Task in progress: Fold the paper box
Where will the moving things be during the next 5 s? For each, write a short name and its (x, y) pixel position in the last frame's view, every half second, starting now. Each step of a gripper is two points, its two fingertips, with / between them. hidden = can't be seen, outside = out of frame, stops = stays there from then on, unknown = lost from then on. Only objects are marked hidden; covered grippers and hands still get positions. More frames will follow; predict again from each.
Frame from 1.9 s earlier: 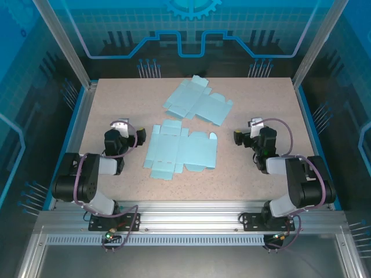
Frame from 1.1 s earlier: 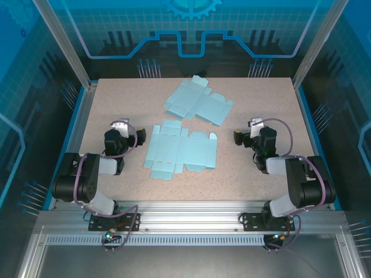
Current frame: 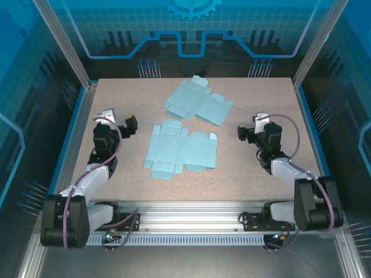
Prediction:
light blue paper box blank: (179, 149) (179, 149) (179, 149) (179, 149) (179, 149) (185, 150) (194, 151) stops
robot's left gripper: (111, 119)/(131, 116) (119, 135)/(135, 124) (133, 153)/(148, 143) (140, 173)/(152, 161) (144, 170)/(152, 161) (145, 168)/(147, 166) (161, 146)/(161, 146) (164, 125)/(167, 123) (151, 152)/(160, 144) (157, 158)/(164, 151) (162, 155)/(167, 149)
robot's right gripper: (242, 125)/(262, 123) (247, 121)/(268, 123) (208, 125)/(228, 122) (198, 131)/(217, 127) (198, 131)/(217, 127) (201, 132)/(219, 128) (204, 131)/(223, 127) (210, 129)/(230, 125) (199, 127)/(217, 124) (193, 131)/(210, 129) (192, 135)/(208, 134)

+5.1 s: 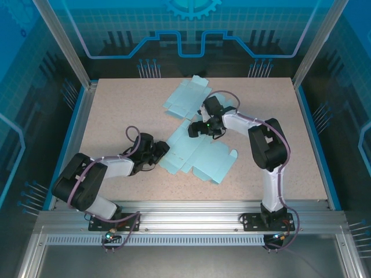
light blue paper box blank: (196, 151) (195, 149) (193, 148) (197, 142) (202, 137) (203, 136) (200, 134) (197, 131) (194, 138) (193, 141) (194, 143)
robot's left gripper: (163, 154)/(168, 148) (163, 152)/(167, 147) (164, 141)/(165, 141) (172, 126)/(172, 126) (182, 116)/(182, 116) (179, 111)/(179, 111) (167, 90)/(179, 109) (181, 90)/(186, 114) (185, 102)/(187, 114) (185, 111)/(186, 116) (187, 120)/(187, 120)
robot's right gripper: (192, 135)/(207, 133) (190, 133)/(206, 132) (192, 133)/(207, 131) (208, 113)/(223, 109) (209, 115)/(218, 106) (212, 117)/(213, 116) (213, 116)/(213, 116) (206, 116)/(206, 115) (201, 118)/(202, 118) (201, 119)/(201, 118) (201, 123)/(206, 115)

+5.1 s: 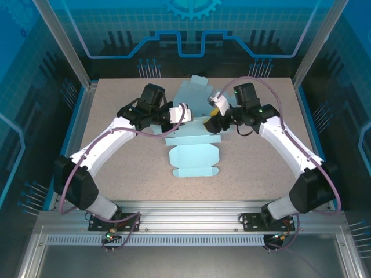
light blue paper box blank: (194, 144) (192, 153) (204, 148) (209, 145) (208, 144) (207, 144) (206, 143) stops
robot's left gripper: (186, 120)/(186, 120) (191, 130)/(191, 131) (202, 126)/(202, 126) (208, 125)/(208, 125) (207, 125)/(207, 125) (205, 124)/(205, 124) (196, 121)/(196, 121) (196, 122)/(196, 122) (196, 120)/(196, 121) (198, 120)/(198, 120) (199, 123)/(199, 123)
robot's right gripper: (204, 124)/(210, 116) (219, 117)/(231, 117) (222, 119)/(234, 123) (221, 122)/(233, 125) (218, 122)/(226, 125) (218, 121)/(225, 124) (232, 127)/(241, 131) (226, 137)/(235, 140) (222, 132)/(226, 134) (213, 132)/(217, 133) (220, 136)/(224, 137)

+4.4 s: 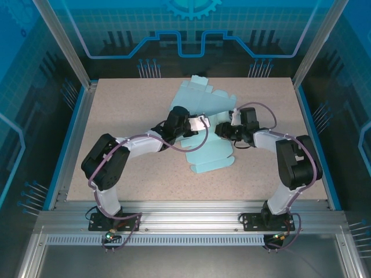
robot's right gripper: (215, 130)/(218, 132) (217, 136)/(221, 137) (235, 128)/(240, 130) (240, 112)/(244, 115) (229, 117)/(232, 119) (224, 124)/(227, 126) (221, 129)/(226, 131) (222, 131)/(227, 132) (219, 132)/(225, 133) (217, 134)/(223, 135) (215, 130)/(222, 130)

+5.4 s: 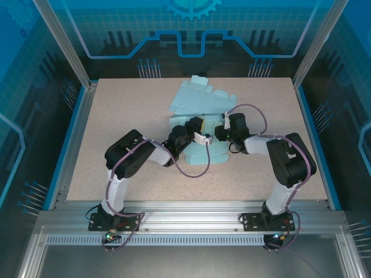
light blue paper box blank: (202, 137) (202, 137) (202, 139) (200, 140) (198, 142) (197, 144) (197, 145) stops
robot's left gripper: (203, 119)/(202, 122) (206, 114)/(208, 129) (168, 93)/(190, 102) (146, 118)/(165, 115) (156, 132)/(173, 126) (162, 133)/(178, 127) (165, 136)/(180, 129) (157, 151)/(171, 142) (168, 151)/(179, 144) (174, 140)/(183, 136) (180, 140)/(189, 136)
robot's right gripper: (217, 129)/(221, 129) (218, 129)/(220, 129) (219, 131)/(220, 130) (217, 130)/(219, 130) (214, 134)/(216, 134) (213, 134)/(215, 134) (214, 136)/(216, 136) (213, 136)/(215, 136) stops

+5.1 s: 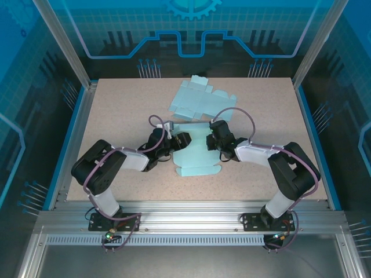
robot's left gripper: (181, 140)/(190, 137) (176, 141)/(186, 139) (148, 139)/(161, 136) (133, 132)/(142, 128) (148, 130)/(155, 127) (160, 130)/(166, 128) (162, 138)/(168, 135) (166, 145)/(172, 143) (168, 143)/(175, 142) (170, 140)/(178, 142) (173, 144)/(181, 149)

